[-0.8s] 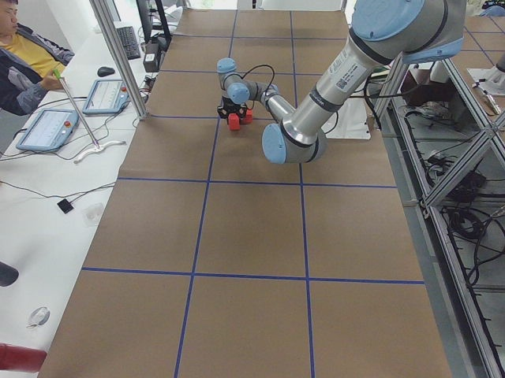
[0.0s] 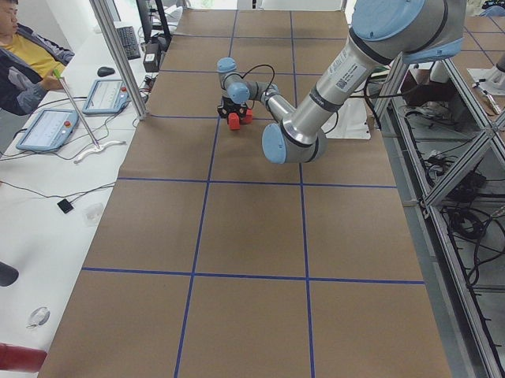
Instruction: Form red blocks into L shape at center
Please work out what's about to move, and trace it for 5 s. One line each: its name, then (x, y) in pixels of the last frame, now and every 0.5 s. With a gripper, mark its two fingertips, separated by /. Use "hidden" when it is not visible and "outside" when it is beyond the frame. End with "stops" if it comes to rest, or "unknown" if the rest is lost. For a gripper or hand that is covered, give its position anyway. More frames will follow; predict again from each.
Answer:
robot's left gripper: (229, 123)/(239, 123) (229, 123)/(239, 123) (230, 123)/(240, 123) (230, 123)/(240, 123) (229, 123)/(240, 123) (227, 121)/(244, 120) (223, 116)/(240, 115) (196, 143)/(215, 138) (170, 213)/(190, 199) (179, 291)/(194, 264) (186, 293)/(195, 263)

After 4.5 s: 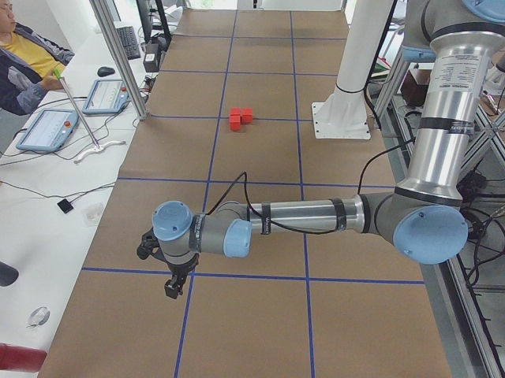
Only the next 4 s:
robot's left gripper: (181, 294)/(195, 266) (187, 291)/(195, 262) (194, 286)/(203, 257) (194, 280)/(204, 253) (199, 276)/(209, 249) (200, 275)/(212, 249) (200, 276)/(212, 249) (204, 279)/(216, 252) (208, 281)/(219, 255)

